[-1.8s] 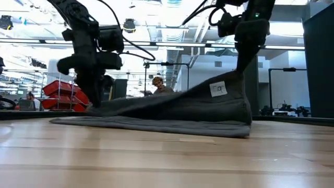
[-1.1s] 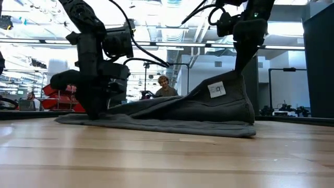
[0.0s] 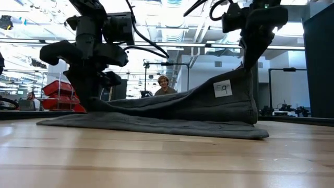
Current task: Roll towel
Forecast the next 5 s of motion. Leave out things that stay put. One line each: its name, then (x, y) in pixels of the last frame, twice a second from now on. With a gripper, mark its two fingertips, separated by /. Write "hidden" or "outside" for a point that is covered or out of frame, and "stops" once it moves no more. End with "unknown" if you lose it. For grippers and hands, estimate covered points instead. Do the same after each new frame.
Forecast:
dark gray towel: (175, 112) (176, 112) (175, 95) (168, 101) (163, 113) (158, 119) (154, 124) (157, 125) (158, 125) (198, 127) (190, 126)
left gripper: (89, 112)/(94, 110) (95, 111)/(100, 109) (105, 49)/(109, 48) (72, 77)/(76, 75) (68, 97)/(72, 95) (76, 107)/(83, 105) (85, 118)/(94, 114) (110, 72)/(131, 75) (115, 115)/(124, 115) (124, 91)/(145, 96) (127, 116)/(135, 115)
right gripper: (248, 72)/(245, 69) (243, 69)/(240, 68) (249, 45)/(246, 43) (261, 65)/(256, 63) (265, 98)/(259, 96) (260, 107)/(253, 105) (255, 116)/(246, 114) (259, 104)/(255, 102) (235, 115)/(228, 114) (245, 83)/(218, 95) (245, 123)/(239, 123)

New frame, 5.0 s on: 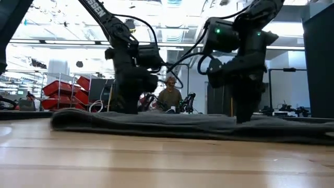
dark gray towel: (190, 126) (209, 127) (209, 124) (209, 123) (202, 123) (186, 123) (169, 123) (173, 123) (195, 123) (201, 123) (201, 123)
left gripper: (127, 116)/(135, 115) (123, 88)/(145, 98) (114, 104)/(123, 105) (109, 114)/(114, 112) (102, 115)/(108, 114) (93, 114)/(98, 112) (90, 103)/(94, 101) (73, 112)/(78, 110) (84, 110)/(88, 108) (107, 100)/(112, 98) (143, 104)/(149, 102)
right gripper: (245, 123)/(239, 123) (245, 88)/(219, 102) (241, 102)/(231, 105) (263, 115)/(257, 113) (287, 121)/(280, 119) (298, 121)/(292, 118) (274, 107)/(270, 104) (275, 127)/(267, 124) (303, 132)/(294, 125) (277, 98)/(266, 98) (233, 115)/(216, 111)

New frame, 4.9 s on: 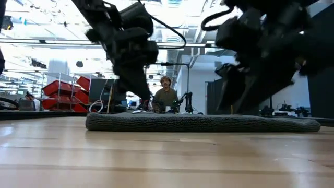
dark gray towel: (201, 123) (200, 123) (201, 121) (193, 112) (191, 110) (190, 111) (189, 115) (187, 118) (188, 119) (189, 113) (187, 108)
left gripper: (143, 102)/(149, 100) (141, 116)/(147, 115) (128, 96)/(132, 94) (117, 97)/(127, 98) (114, 105)/(123, 102) (100, 116)/(106, 111) (94, 120)/(99, 115) (91, 122)/(95, 117) (87, 124)/(92, 118) (79, 111)/(84, 105) (71, 102)/(76, 97)
right gripper: (237, 113)/(219, 110) (206, 131)/(197, 117) (203, 118)/(199, 111) (193, 99)/(191, 94) (189, 97)/(187, 91) (190, 98)/(188, 93) (215, 108)/(208, 102) (278, 128)/(258, 117) (295, 133)/(282, 124) (296, 119)/(290, 112) (298, 103)/(291, 97)

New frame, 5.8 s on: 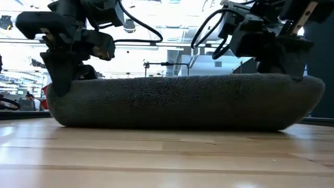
dark gray towel: (184, 103) (184, 109) (185, 114) (185, 116) (184, 114) (183, 111) (186, 112) (189, 113) (191, 114) (193, 115) (194, 116)
left gripper: (61, 97)/(66, 92) (66, 98)/(71, 93) (71, 100)/(75, 94) (71, 101)/(75, 95) (64, 102)/(69, 96) (62, 103)/(67, 97) (67, 107)/(72, 101) (72, 111)/(76, 106) (80, 112)/(85, 108) (95, 111)/(99, 107) (102, 110)/(106, 107)
right gripper: (298, 81)/(287, 77) (297, 85)/(288, 80) (296, 88)/(289, 82) (311, 113)/(294, 99) (324, 136)/(302, 117) (310, 123)/(304, 112) (306, 113)/(299, 105) (303, 104)/(293, 98) (298, 102)/(288, 97) (292, 109)/(282, 105) (295, 113)/(278, 108)

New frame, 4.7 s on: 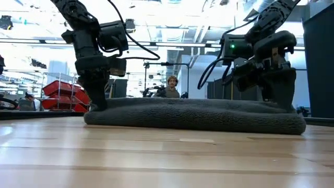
dark gray towel: (194, 115) (194, 116) (195, 116) (200, 115) (202, 117) (206, 117) (211, 118) (212, 119) (212, 119) (205, 119) (198, 119)
left gripper: (101, 110)/(105, 107) (103, 110)/(107, 107) (104, 109)/(108, 105) (110, 103)/(114, 100) (111, 103)/(115, 101) (117, 98)/(121, 95) (119, 102)/(124, 100) (123, 95)/(127, 93) (122, 108)/(130, 106) (118, 107)/(126, 105) (113, 104)/(119, 101)
right gripper: (289, 112)/(279, 108) (287, 107)/(268, 103) (248, 91)/(235, 90) (259, 116)/(250, 114) (258, 116)/(248, 114) (262, 116)/(249, 114) (268, 117)/(250, 115) (271, 118)/(250, 115) (271, 118)/(250, 114) (270, 115)/(256, 112) (270, 111)/(263, 109)

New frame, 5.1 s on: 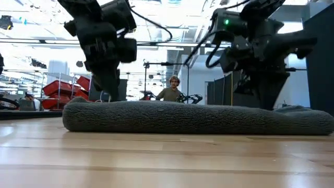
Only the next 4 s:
dark gray towel: (196, 119) (196, 119) (196, 119) (196, 119) (201, 117) (200, 106) (200, 104) stops
left gripper: (112, 103)/(117, 100) (122, 90)/(114, 90) (120, 91)/(113, 91) (103, 96)/(110, 94) (77, 82)/(98, 82) (101, 68)/(119, 74) (104, 78)/(118, 81) (101, 94)/(111, 91) (98, 110)/(104, 101)
right gripper: (270, 111)/(264, 109) (242, 73)/(232, 68) (228, 79)/(211, 86) (205, 135)/(193, 110) (208, 130)/(202, 112) (198, 102)/(198, 89) (195, 96)/(196, 84) (193, 96)/(194, 83) (191, 95)/(193, 83)

